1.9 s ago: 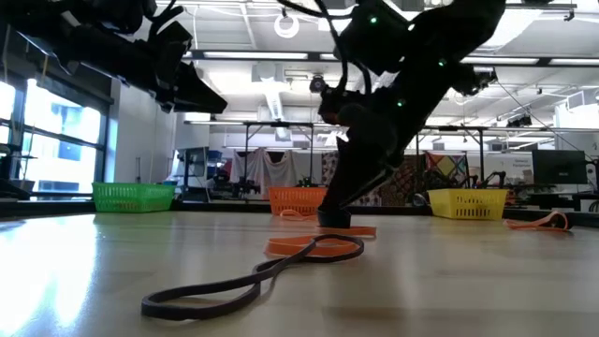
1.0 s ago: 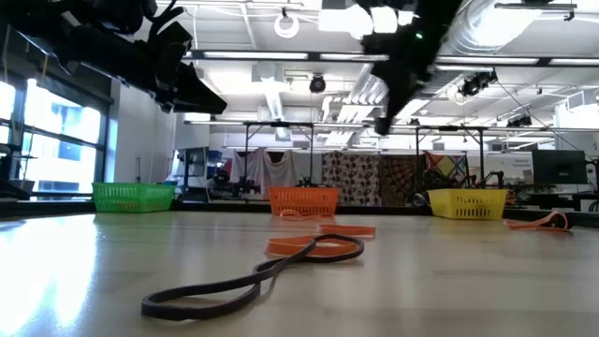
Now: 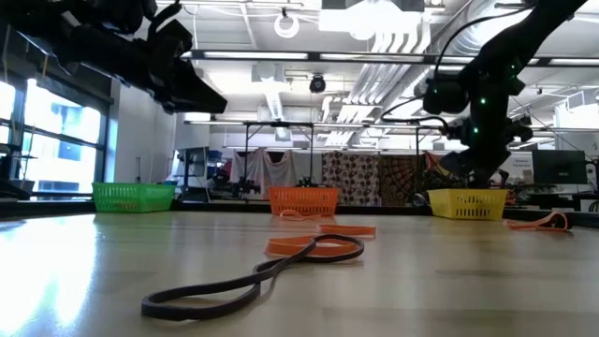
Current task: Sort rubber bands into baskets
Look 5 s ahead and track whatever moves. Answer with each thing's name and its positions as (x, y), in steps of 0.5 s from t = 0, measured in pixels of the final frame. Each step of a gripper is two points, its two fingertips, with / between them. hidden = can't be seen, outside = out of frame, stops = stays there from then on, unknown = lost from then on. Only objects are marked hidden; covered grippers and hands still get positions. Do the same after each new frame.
orange rubber band: (347, 230) (347, 230) (347, 230) (348, 226) (350, 215) (340, 193) (327, 169) (318, 150) (302, 142) (258, 141) (191, 138)
robot's left gripper: (224, 109)/(226, 104) (226, 108)/(227, 102) (247, 100)/(246, 98) (247, 97)/(247, 96) (248, 94)/(248, 93) (248, 94)/(248, 92) (271, 114)/(269, 112) (302, 129)/(299, 131) (300, 130)/(299, 131) (272, 132)/(272, 132) (194, 123)/(194, 123)
robot's right gripper: (483, 184)/(483, 184) (458, 164)/(469, 157) (390, 148)/(396, 154) (359, 181)/(363, 186) (361, 236)/(364, 233) (354, 212)/(354, 211) (322, 146)/(322, 146) (311, 132)/(311, 132) (305, 122)/(305, 122) (302, 119)/(309, 127) (307, 128)/(314, 133)

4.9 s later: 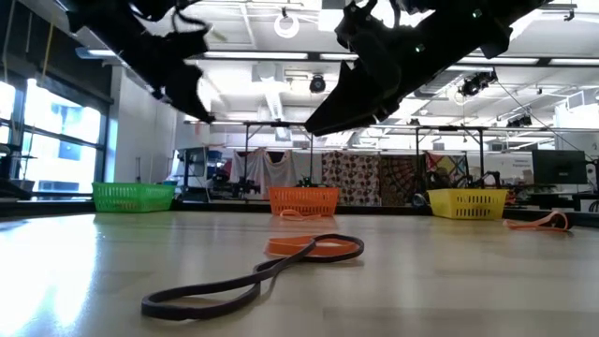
orange rubber band: (202, 134) (145, 155) (127, 170) (137, 180) hidden hidden hidden hidden hidden hidden hidden
orange rubber band: (299, 215) (299, 215) (299, 215) (299, 215) (299, 215) (299, 215) (299, 215) (299, 215) (295, 215) (289, 215) (257, 180)
robot's left gripper: (215, 121)/(215, 121) (150, 142)/(150, 142) (128, 161)/(128, 161) (140, 171)/(140, 171) (140, 183)/(142, 185) (156, 171)/(159, 178) (222, 148)/(226, 147) (261, 175)/(266, 173) (281, 202)/(289, 202) (286, 215)/(291, 217) (256, 172)/(256, 172)
robot's right gripper: (307, 128)/(314, 133) (307, 131)/(315, 135) (307, 131)/(315, 135) (308, 132)/(316, 137) (309, 133)/(316, 138) (312, 137)/(319, 142) (353, 167)/(359, 169) (358, 130)/(364, 135) (358, 131)/(365, 135) (361, 134)/(368, 137) (363, 136)/(369, 139)

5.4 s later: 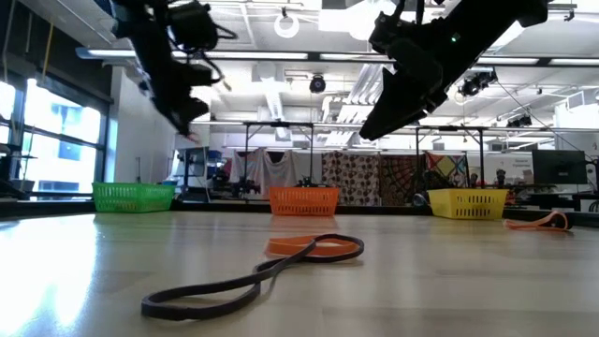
orange rubber band: (190, 139) (143, 161) (135, 179) (129, 194) stops
robot's left gripper: (190, 135)/(190, 135) (138, 150)/(138, 150) (132, 181)/(133, 182) (144, 160)/(149, 166) (165, 159)/(169, 162) (214, 117)/(214, 117) (218, 102)/(218, 102) (218, 101)/(218, 101) (219, 99)/(219, 99) (219, 86)/(219, 86) (221, 78)/(221, 78)
robot's right gripper: (363, 136)/(370, 139) (363, 136)/(369, 139) (363, 137)/(369, 139) (365, 136)/(370, 139) (378, 97)/(380, 103) (555, 50)/(536, 83) outside outside outside outside (462, 121)/(462, 121)

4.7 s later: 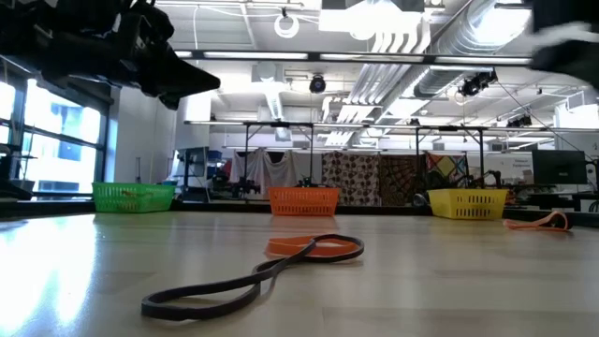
thin black rubber band: hidden (401, 128) (336, 133) (325, 154) (314, 176) hidden hidden hidden hidden hidden hidden
robot's right gripper: outside (403, 118)/(403, 118) (338, 122)/(338, 122) (321, 145)/(321, 145) (311, 174)/(311, 174) (308, 178)/(311, 177) (296, 146)/(297, 146) (318, 143)/(318, 143) (439, 151)/(439, 151) (504, 176)/(506, 176) (509, 200)/(511, 197)

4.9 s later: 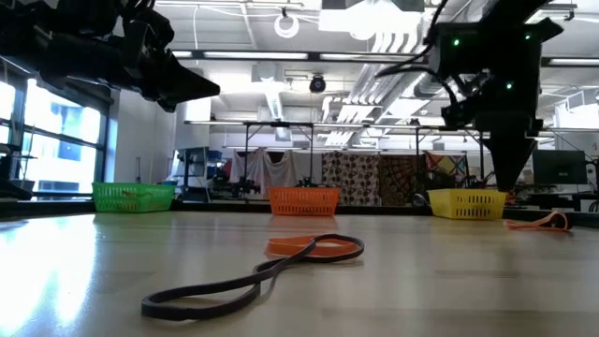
orange rubber band: (537, 223) (537, 223) (503, 222) (483, 221) (468, 207) (429, 173) (380, 124) (352, 88) (349, 77) stops
robot's left gripper: (219, 89)/(219, 89) (219, 93)/(219, 92) (218, 93)/(218, 93) (221, 103)/(220, 103) (243, 114)/(241, 109) (244, 113)/(242, 109) (246, 109)/(244, 103) (286, 100)/(286, 87) (327, 93)/(330, 76) (339, 72)/(344, 51) (338, 75)/(343, 55)
robot's right gripper: (505, 192)/(508, 190) (512, 224)/(511, 220) (503, 224)/(502, 224) (383, 153)/(383, 153) (483, 196)/(486, 194) (502, 223)/(503, 223) (380, 127)/(380, 128) (348, 80)/(348, 80) (351, 82)/(351, 82) (350, 81)/(350, 81) (347, 77)/(347, 77)

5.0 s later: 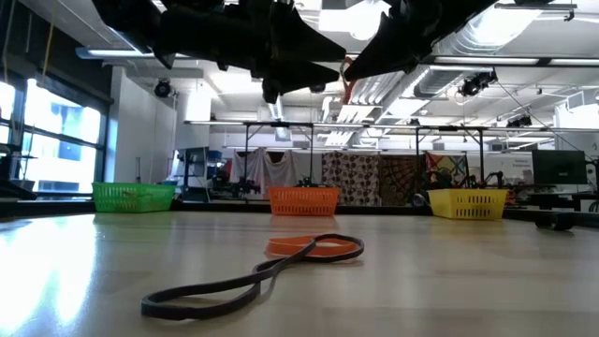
orange rubber band: (348, 81) (345, 81) (339, 87) (307, 98) (228, 123) (174, 149) (159, 170) (143, 190) hidden hidden hidden
robot's left gripper: (338, 75)/(343, 55) (336, 79)/(342, 61) (337, 78)/(337, 77) (314, 80)/(314, 80) (238, 111)/(238, 111) (158, 142)/(158, 142) (146, 169)/(147, 169) (140, 179)/(144, 182) (176, 151)/(180, 154) (217, 125)/(215, 123) (208, 100)/(205, 96)
robot's right gripper: (347, 77)/(347, 77) (346, 75)/(346, 75) (347, 71)/(347, 71) (348, 72)/(352, 79) (350, 77)/(356, 83) (350, 78)/(356, 84) (352, 80)/(357, 86) (354, 83)/(359, 88) (355, 83)/(359, 89) (353, 106)/(349, 122) (340, 139)/(336, 160)

